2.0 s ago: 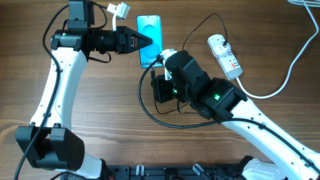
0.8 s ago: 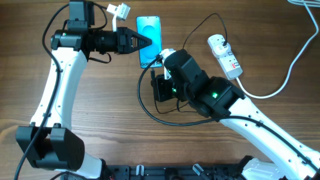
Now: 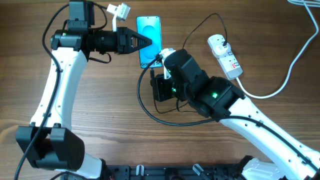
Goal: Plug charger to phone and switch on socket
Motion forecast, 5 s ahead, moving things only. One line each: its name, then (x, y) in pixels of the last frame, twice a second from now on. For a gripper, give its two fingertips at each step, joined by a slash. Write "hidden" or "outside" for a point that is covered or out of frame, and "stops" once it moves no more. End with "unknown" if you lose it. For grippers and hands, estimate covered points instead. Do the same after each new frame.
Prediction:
blue-screen Galaxy phone: (150, 42) (150, 44) (150, 44) (150, 44) (150, 44) (149, 44) (149, 44) (148, 48) (147, 52) (150, 60) (157, 74)
black charger cable: (184, 70) (184, 71) (184, 71) (184, 71) (184, 71) (184, 71) (183, 71) (183, 71) (183, 72) (185, 74) (192, 79)
robot's left gripper: (150, 42)/(150, 42) (150, 45)/(151, 45) (150, 45)/(151, 45) (150, 45)/(151, 45) (150, 45)/(151, 45) (151, 46)/(151, 46) (150, 45)/(150, 45) (149, 47)/(149, 47) (151, 51)/(151, 51) (152, 66)/(153, 66) (158, 74)/(158, 74)
robot's right gripper: (153, 82)/(153, 82) (152, 84)/(152, 84) (152, 84)/(152, 84) (152, 84)/(152, 84) (152, 84)/(152, 83) (153, 83)/(153, 83) (150, 80)/(151, 80) (150, 81)/(152, 80) (153, 67)/(161, 65) (184, 63)/(210, 68) (185, 68)/(211, 74)

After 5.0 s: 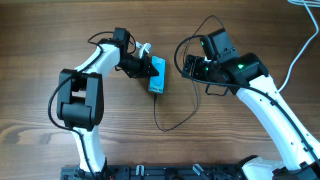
blue-screen Galaxy phone: (157, 75) (158, 75) (162, 76) stops
robot's left gripper: (158, 75)/(158, 75) (158, 75)/(159, 75) (151, 78)/(158, 77) (126, 55)/(148, 53) (114, 47)/(139, 45) stops
robot's right gripper: (185, 68)/(211, 74) (184, 67)/(210, 73) (185, 68)/(211, 74) (226, 55)/(248, 67) (238, 45)/(261, 52) (234, 52)/(256, 58) (232, 51)/(252, 57) (231, 51)/(251, 58) (230, 53)/(250, 61) stops

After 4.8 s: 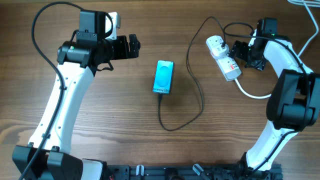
robot's right gripper: (231, 55)/(251, 63) (232, 54)/(252, 62) (231, 54)/(251, 63) (230, 53)/(250, 62) (230, 54)/(249, 62) (229, 53)/(248, 62) (228, 54)/(247, 63) (228, 54)/(247, 63) (227, 56)/(246, 65) (240, 53)/(263, 63) (241, 91)/(269, 99)

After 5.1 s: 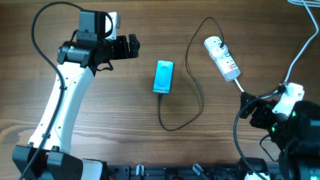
robot's left gripper: (114, 47)/(138, 45) (114, 47)/(138, 45) (114, 47)/(138, 45) (114, 47)/(138, 45) (114, 47)/(138, 45) (114, 47)/(138, 45) (114, 47)/(138, 45) (113, 48)/(138, 46) (113, 67)/(137, 65) (105, 91)/(128, 90) (100, 96)/(124, 97)
robot's right gripper: (243, 94)/(271, 101) (242, 96)/(270, 103) (234, 97)/(264, 92) (228, 93)/(257, 87) (229, 92)/(257, 89) stops

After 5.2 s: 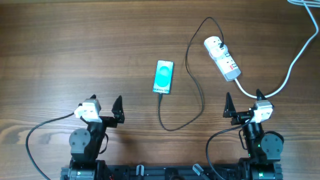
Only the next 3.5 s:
robot's left gripper: (96, 96)/(120, 97) (91, 94)/(117, 96) (81, 96)/(108, 94) stops

